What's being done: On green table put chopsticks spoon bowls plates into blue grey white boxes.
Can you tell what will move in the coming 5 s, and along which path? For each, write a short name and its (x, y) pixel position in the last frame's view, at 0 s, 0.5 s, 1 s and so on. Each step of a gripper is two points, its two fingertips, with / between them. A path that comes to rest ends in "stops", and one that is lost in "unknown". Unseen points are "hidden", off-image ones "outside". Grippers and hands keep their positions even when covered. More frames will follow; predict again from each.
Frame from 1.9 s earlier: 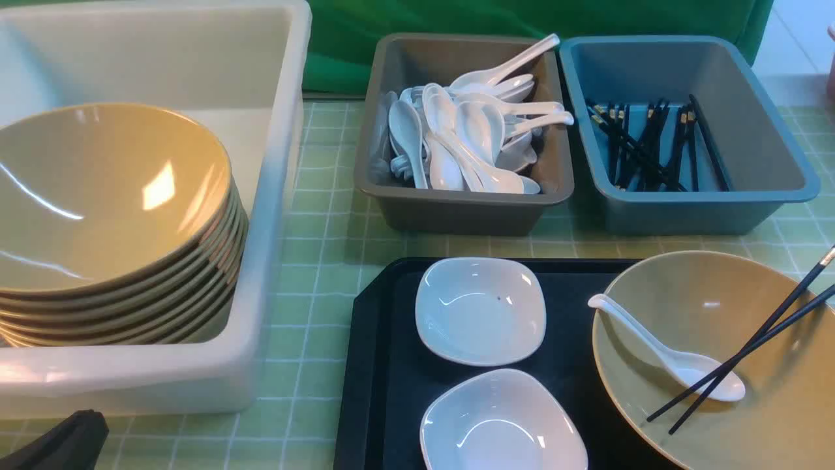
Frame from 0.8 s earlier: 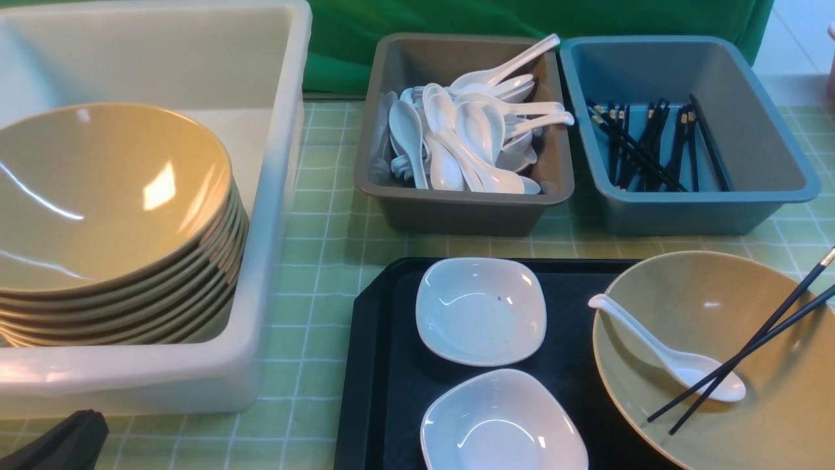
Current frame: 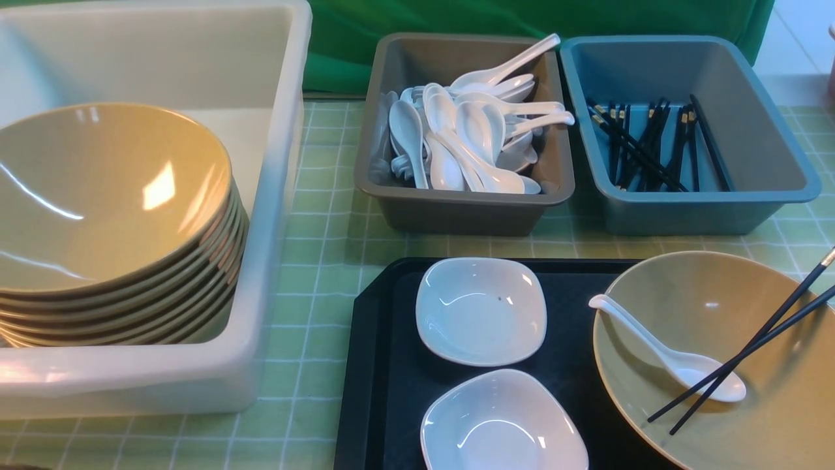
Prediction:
black chopstick: (754, 339) (754, 339) (754, 339) (754, 339) (754, 339) (754, 339) (754, 339) (754, 338) (754, 336) (755, 322) (750, 200)
black chopstick: (749, 350) (749, 350) (749, 350) (749, 350) (749, 350) (749, 350) (749, 350) (750, 347) (754, 342) (758, 325) (753, 203)
robot's left gripper: outside outside outside (146, 260)/(146, 260) (239, 344)/(239, 344) stops
robot's right gripper: outside outside outside (797, 285)/(824, 289) (719, 264)/(752, 276) (756, 277)/(799, 307) (746, 281)/(786, 310) (730, 299)/(768, 321) (736, 302)/(752, 309) (733, 286)/(747, 291) (731, 213)/(745, 216)

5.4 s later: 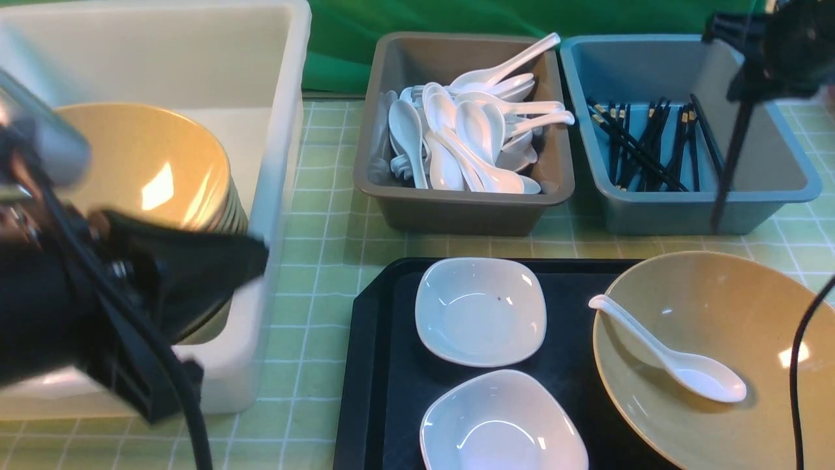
black chopstick: (746, 102) (679, 114) (652, 142) stops
black chopstick: (749, 104) (683, 116) (656, 143) stops
white soup spoon: (671, 354) (671, 354) (671, 354) (671, 354) (666, 349) (657, 312) (618, 228) (492, 86) (468, 132) (459, 146) hidden
large tan bowl: (728, 366) (728, 366) (728, 366) (728, 366) (723, 361) (717, 359) stops
robot's left gripper: (256, 255)/(256, 255) (248, 159)/(248, 159) (253, 175)/(253, 175) (260, 202)/(260, 202) (265, 226)/(265, 226) (273, 280)/(273, 280) (273, 281)/(273, 281) (273, 282)/(273, 282) (274, 294)/(274, 294) (326, 398)/(326, 398) (510, 313)/(526, 317)
robot's right gripper: (731, 75)/(743, 80) (662, 81)/(671, 85) (660, 116)/(688, 127) (672, 87)/(708, 80) (650, 344)/(658, 308) (626, 337)/(630, 321) (594, 201)/(601, 187) (483, 82)/(497, 77) (474, 75)/(508, 64) (673, 26)/outside (821, 304)/outside

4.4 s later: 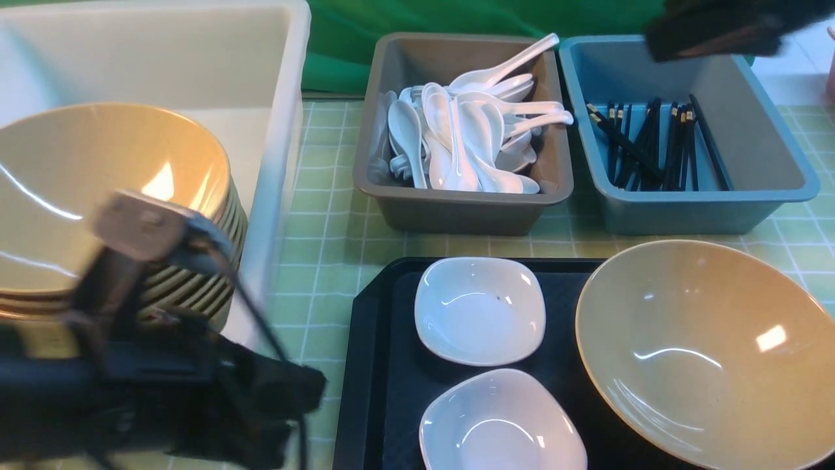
large tan bowl: (714, 356) (714, 356) (708, 345) (689, 300) (573, 171) (283, 164) (72, 167) (81, 188) stops
robot's left gripper: (312, 388)/(312, 388) (489, 307)/(499, 310) (573, 312)/(625, 323) (607, 324)/(609, 325) (435, 99)/(437, 99) outside outside outside outside (227, 176)/(305, 163) (397, 295)/(458, 284)
robot's right gripper: (654, 25)/(678, 2) (813, 267)/(833, 233) outside outside (762, 400)/(762, 393) (683, 329)/(684, 322) (676, 326)/(678, 319) (671, 292)/(674, 283) (671, 293)/(674, 281) (670, 296)/(674, 282) (672, 315)/(676, 300)

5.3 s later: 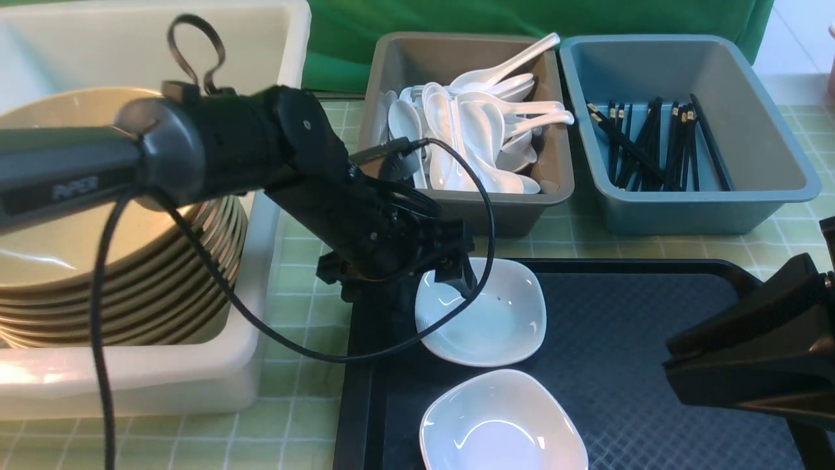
small white square dish: (480, 311) (484, 311) (490, 312) (506, 270) (351, 127) (60, 104) hidden hidden hidden hidden hidden
robot's left gripper: (414, 305)/(471, 296) (421, 325)/(471, 319) (448, 324)/(449, 324) (463, 272)/(464, 272) (351, 113)/(353, 112) outside outside outside outside outside (229, 127)/(293, 132)
robot's right gripper: (675, 328)/(678, 310) (676, 336)/(679, 316) (680, 356)/(682, 334) (681, 358)/(683, 334) (675, 345)/(677, 319) (631, 218)/(633, 186) (632, 230)/(633, 197) (631, 221)/(634, 188) (631, 215)/(635, 181) (632, 227)/(634, 190) (671, 284)/(671, 274)

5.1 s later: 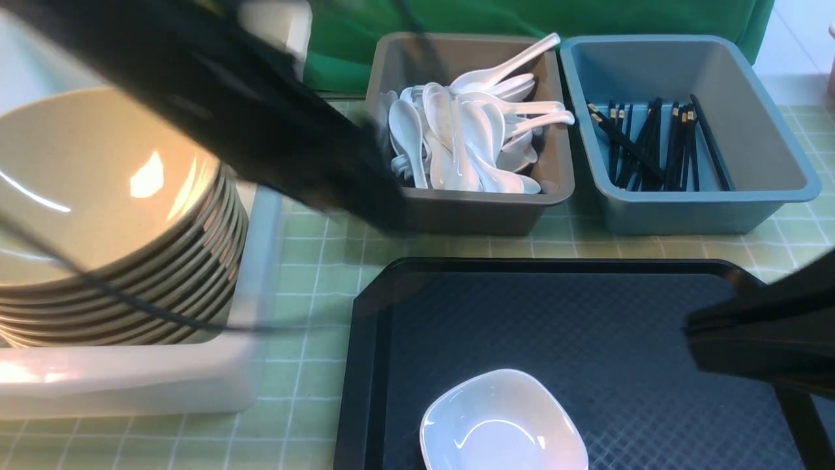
small white square dish: (504, 435) (507, 439) (517, 449) (462, 289) hidden hidden hidden hidden hidden hidden hidden
robot's left gripper: (344, 204)/(395, 222) (462, 388)/(490, 422) (480, 436)/(487, 443) (419, 262)/(420, 263) outside outside outside outside (21, 169)/(105, 157) (86, 433)/(86, 433) (112, 463)/(112, 463)
robot's right gripper: (697, 283)/(697, 279) (787, 335)/(787, 330) (789, 337)/(789, 329) (787, 312)/(787, 302) (798, 172)/(800, 162) (799, 168)/(802, 155) (795, 188)/(798, 172) (794, 227)/(799, 211) outside outside outside

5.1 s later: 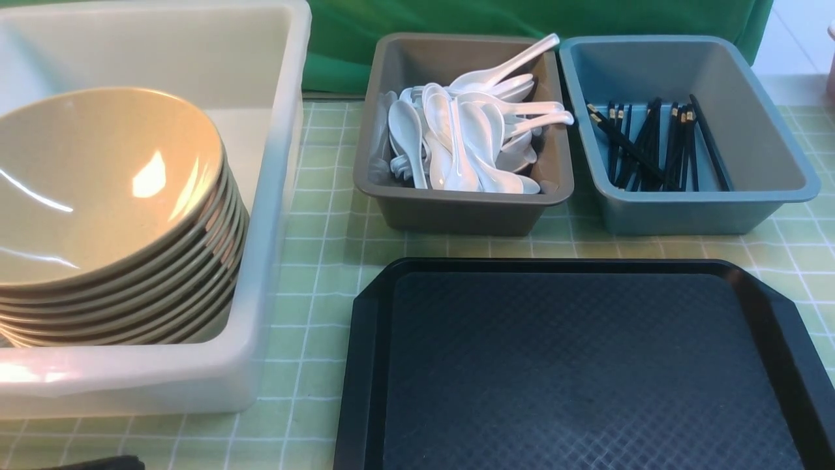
robot's left gripper: outside (98, 415)/(98, 415) (9, 338)/(9, 338) (35, 424)/(35, 424) (33, 426)/(33, 426) (37, 426)/(38, 425) (37, 426)/(38, 425) (37, 426)/(38, 425) (38, 426)/(38, 425) (38, 425)/(38, 425) (50, 422)/(50, 422)

